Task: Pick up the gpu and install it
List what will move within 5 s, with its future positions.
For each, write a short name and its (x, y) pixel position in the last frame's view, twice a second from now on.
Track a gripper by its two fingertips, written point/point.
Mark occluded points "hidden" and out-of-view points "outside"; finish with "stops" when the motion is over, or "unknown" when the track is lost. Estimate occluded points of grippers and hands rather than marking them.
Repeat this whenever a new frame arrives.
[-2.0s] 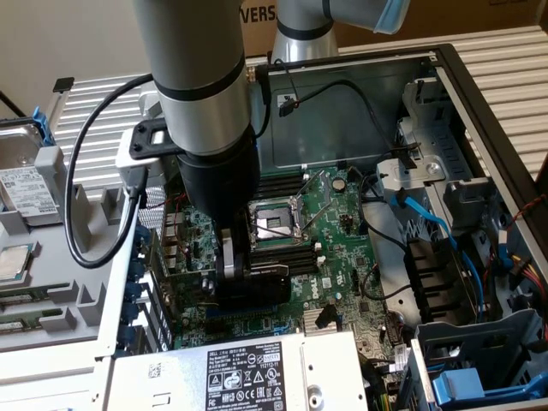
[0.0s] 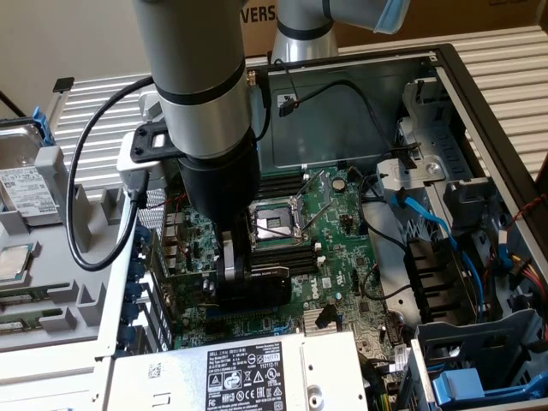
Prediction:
black robot gripper: (241, 300)/(241, 291) (241, 300)/(241, 291) (241, 300)/(241, 291) (241, 300)/(241, 291) (241, 300)/(241, 291) (241, 300)/(241, 291) (241, 300)/(241, 291) (242, 301)/(241, 290) (242, 305)/(241, 287) (242, 304)/(241, 283) (242, 301)/(241, 279)

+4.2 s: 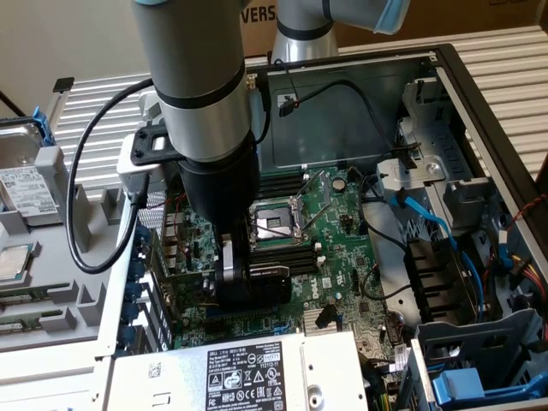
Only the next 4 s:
black robot gripper: (242, 307)/(241, 285) (242, 303)/(241, 281) (241, 300)/(241, 277) (241, 296)/(241, 274) (241, 293)/(241, 270) (240, 289)/(240, 265) (240, 284)/(240, 261) (239, 280)/(239, 257) (239, 276)/(239, 253)

